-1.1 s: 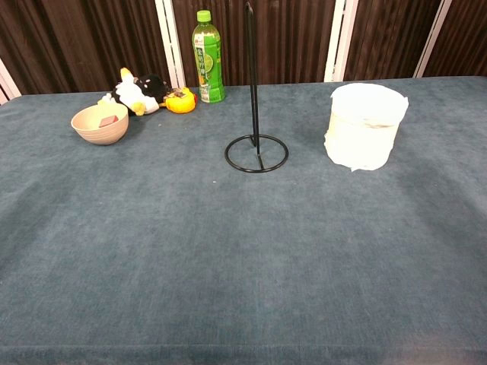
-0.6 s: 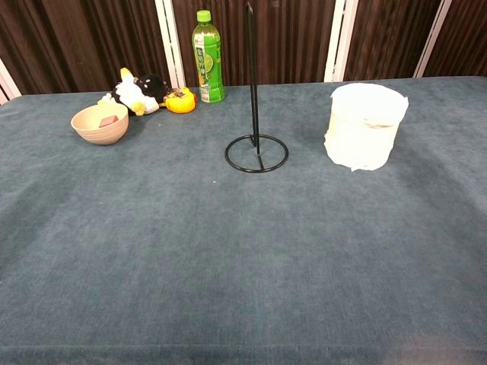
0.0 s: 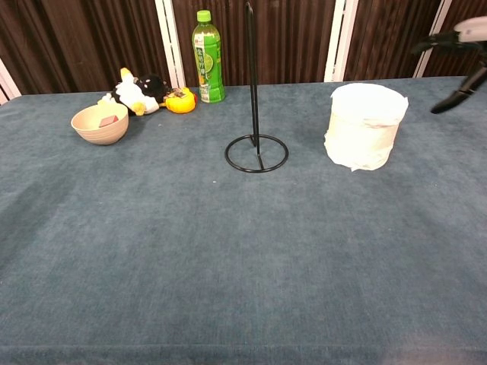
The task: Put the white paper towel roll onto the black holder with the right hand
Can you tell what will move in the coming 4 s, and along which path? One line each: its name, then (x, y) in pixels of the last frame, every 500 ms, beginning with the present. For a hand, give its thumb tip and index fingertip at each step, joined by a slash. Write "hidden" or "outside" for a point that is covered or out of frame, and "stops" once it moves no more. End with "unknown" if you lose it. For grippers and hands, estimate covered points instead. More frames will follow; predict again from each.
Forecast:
white paper towel roll: (364, 125) (364, 125) (364, 125) (364, 122) (352, 44) (303, 0) (251, 1) (258, 27) (269, 124)
right robot hand: (432, 112)/(412, 52) (392, 119)/(376, 71) (372, 130)/(358, 82) (366, 116)/(364, 79) (375, 66)/(378, 24) outside outside outside outside

